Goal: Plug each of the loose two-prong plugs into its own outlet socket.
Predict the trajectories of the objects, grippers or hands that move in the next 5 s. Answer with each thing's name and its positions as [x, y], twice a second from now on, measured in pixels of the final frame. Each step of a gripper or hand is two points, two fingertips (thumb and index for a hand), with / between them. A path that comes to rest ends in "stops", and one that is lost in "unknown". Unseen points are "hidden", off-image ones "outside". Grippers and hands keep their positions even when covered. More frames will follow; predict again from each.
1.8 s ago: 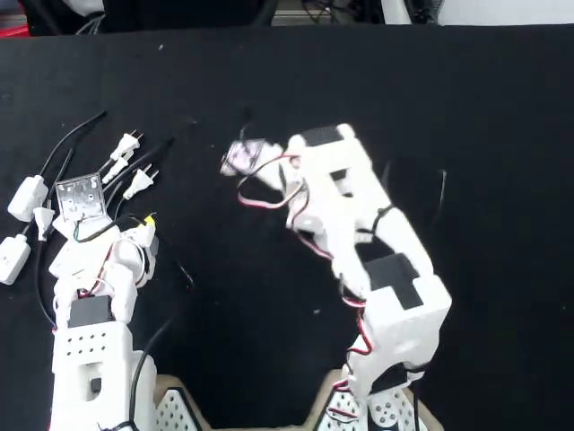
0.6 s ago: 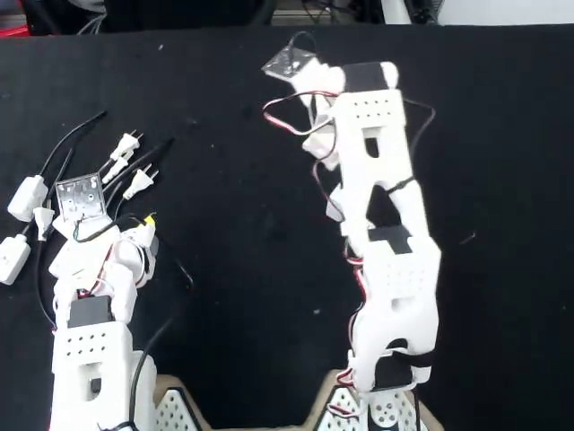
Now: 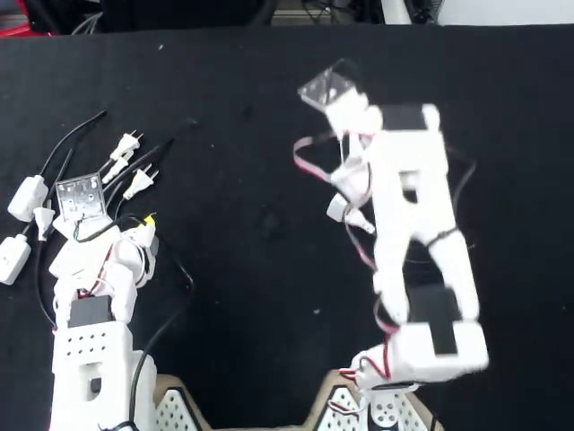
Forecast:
white outlet socket: [344, 202] [344, 202] [344, 202] [344, 202] [344, 202] [344, 202] hidden hidden [462, 168] [472, 172] hidden
right gripper: [345, 190]/[364, 183] [347, 195]/[366, 187] [348, 200]/[368, 190] [347, 212]/[369, 201] [344, 219]/[366, 210] [341, 206]/[363, 197] [374, 185]/[395, 179] [443, 160]/[466, 161] [457, 163]/[479, 167] [469, 164]/[490, 169] [481, 151]/[503, 155]

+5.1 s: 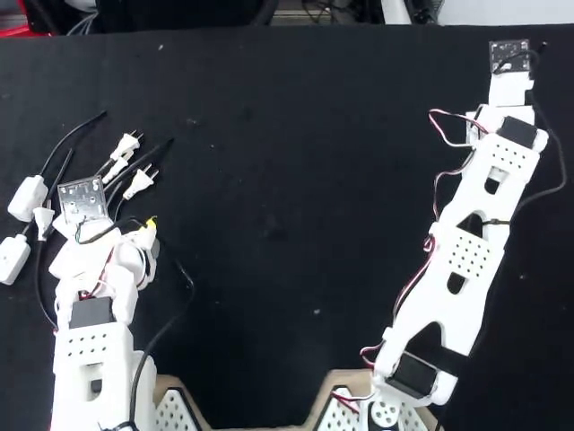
right gripper: [483, 148]/[505, 153] [466, 144]/[488, 148] [455, 143]/[478, 146] [461, 139]/[483, 143] [465, 138]/[487, 142] [478, 145]/[501, 152] [485, 156]/[507, 165] [491, 162]/[514, 174] [485, 160]/[508, 170] [473, 157]/[496, 165] [471, 156]/[494, 164]
human hand: outside [534, 395]/[549, 322] [545, 390]/[558, 315] [558, 391]/[571, 312] outside outside outside outside outside [563, 429]/[553, 419] outside

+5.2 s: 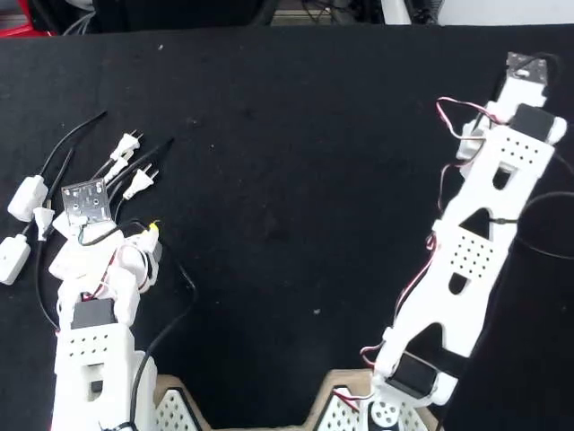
white outlet socket: [476, 162] [479, 163] [478, 161] [471, 158] hidden hidden hidden hidden hidden hidden [461, 152]
right gripper: [474, 155]/[497, 164] [478, 159]/[501, 169] [476, 165]/[501, 175] [468, 167]/[495, 175] [461, 172]/[487, 179] [462, 175]/[487, 182] [453, 171]/[478, 176] [441, 161]/[468, 166] [429, 152]/[457, 156] [401, 152]/[428, 153] [363, 155]/[389, 153]

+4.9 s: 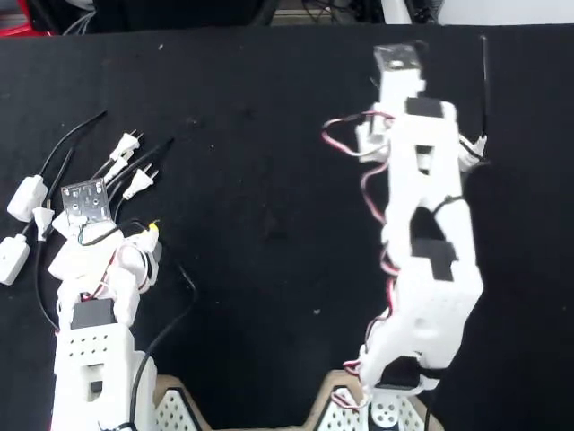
white outlet socket: hidden hidden hidden hidden [73, 260] [82, 256] [105, 245] [129, 235] [165, 247] [204, 263] [236, 265]
left gripper: [152, 226]/[155, 224] [151, 226]/[154, 225] [151, 227]/[154, 225] [81, 207]/[80, 229] [71, 216]/[65, 246] [92, 211]/[90, 248] [120, 186]/[119, 231] [149, 161]/[148, 215] [170, 162]/[164, 224] [189, 169]/[177, 239] [231, 214]/[221, 264]
right gripper: [378, 151]/[404, 151] [307, 179]/[331, 171] [261, 245]/[279, 230] [257, 258]/[274, 243] [257, 259]/[274, 243] [264, 254]/[282, 240] [284, 243]/[303, 232] [303, 231]/[325, 223] [312, 227]/[335, 221] [319, 224]/[343, 220] [334, 213]/[358, 211]

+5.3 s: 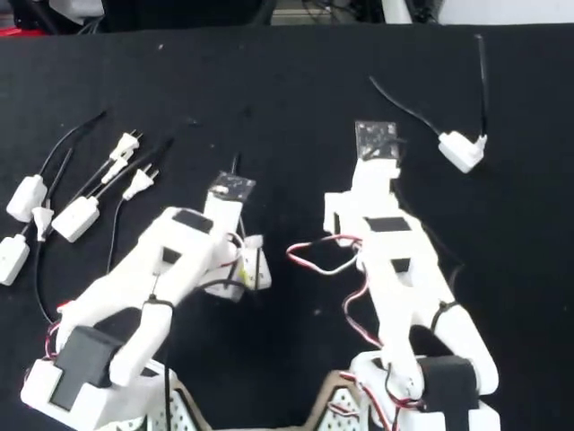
white outlet socket: [256, 267] [254, 266] [253, 266] [250, 266] [247, 266] [243, 267] [249, 248] [253, 236] stops
left gripper: [257, 241]/[248, 278] [251, 209]/[247, 245] [245, 178]/[247, 211] [244, 183]/[246, 214] [247, 214]/[245, 243] [250, 244]/[244, 271] [260, 241]/[255, 265] [251, 209]/[243, 246] [141, 195]/[137, 245] [48, 216]/[55, 266] [45, 215]/[58, 265]

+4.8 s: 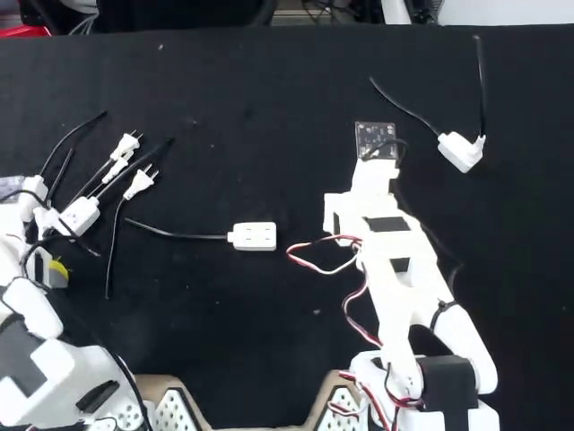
white two-prong plug: [43, 221] [38, 208] [33, 195] [133, 194] [260, 203] [289, 227] [305, 242] hidden hidden hidden hidden
left gripper: [50, 216]/[65, 272] [38, 214]/[48, 255] [25, 212]/[30, 237] [126, 218]/[117, 244] [247, 242]/[232, 262] [278, 246]/[264, 271] [250, 212]/[239, 248] [196, 226]/[199, 248] stops
right gripper: [343, 207]/[367, 206] [343, 207]/[367, 206] [343, 207]/[367, 206] [364, 202]/[387, 205] [393, 202]/[415, 209] [396, 221]/[419, 227] [359, 232]/[386, 232] [303, 246]/[323, 234] [321, 228]/[338, 217] [340, 210]/[354, 200] [340, 221]/[351, 210]

